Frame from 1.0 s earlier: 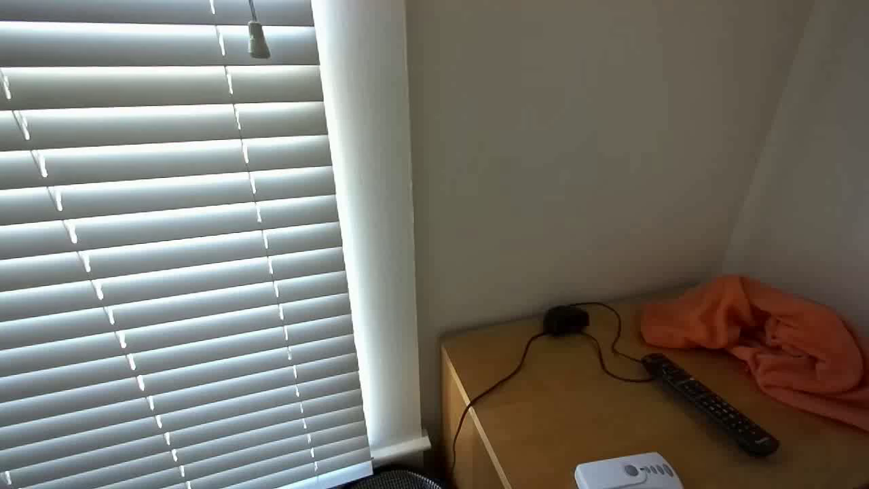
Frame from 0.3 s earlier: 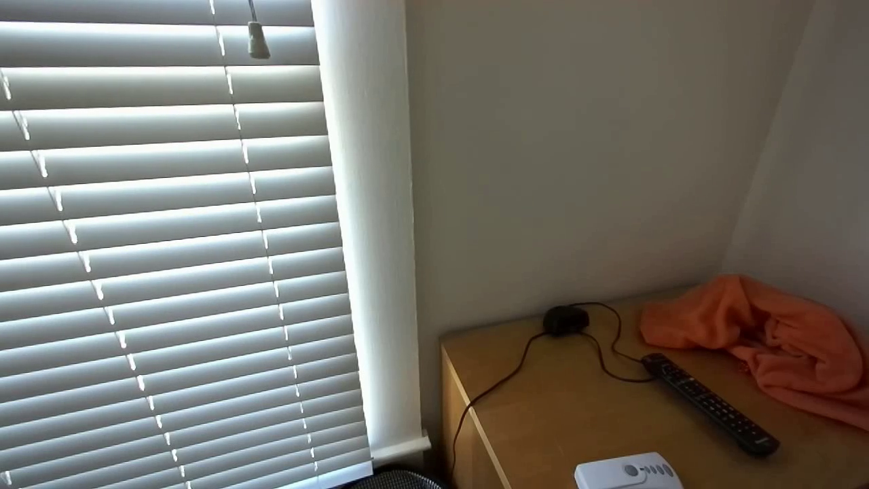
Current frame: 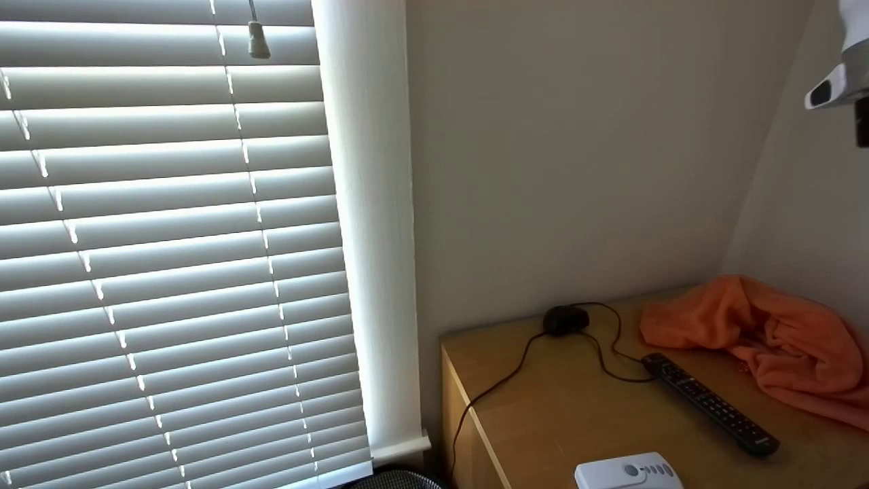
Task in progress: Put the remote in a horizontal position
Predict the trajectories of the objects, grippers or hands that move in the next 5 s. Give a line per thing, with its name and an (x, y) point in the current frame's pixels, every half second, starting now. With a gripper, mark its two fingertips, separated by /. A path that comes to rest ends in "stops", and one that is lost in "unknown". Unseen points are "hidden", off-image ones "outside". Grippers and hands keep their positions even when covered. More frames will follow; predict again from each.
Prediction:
gripper: outside (802, 316)/(770, 329) (771, 327)/(733, 336) (763, 331)/(723, 339) (734, 347)/(691, 351) (734, 376)/(692, 381) (733, 381)/(692, 389) (726, 398)/(687, 408) (711, 400)/(684, 404) (709, 396)/(678, 394) (701, 392)/(667, 381)

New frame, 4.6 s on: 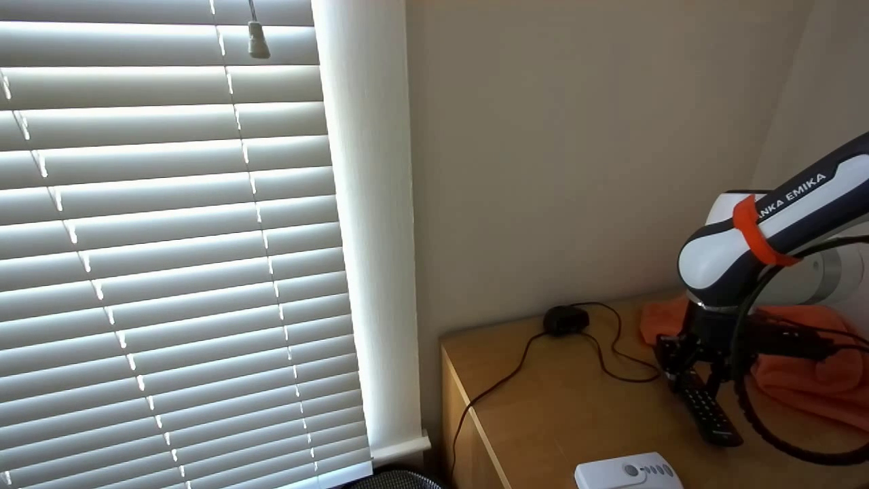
gripper: (708, 396)/(675, 392) (703, 391)/(668, 380) (713, 400)/(680, 383) (710, 409)/(681, 390) (709, 410)/(678, 388) (727, 373)/(672, 345) (753, 349)/(688, 330) (762, 355)/(701, 350) (768, 361)/(723, 373) (763, 357)/(730, 377) (767, 340)/(733, 359)

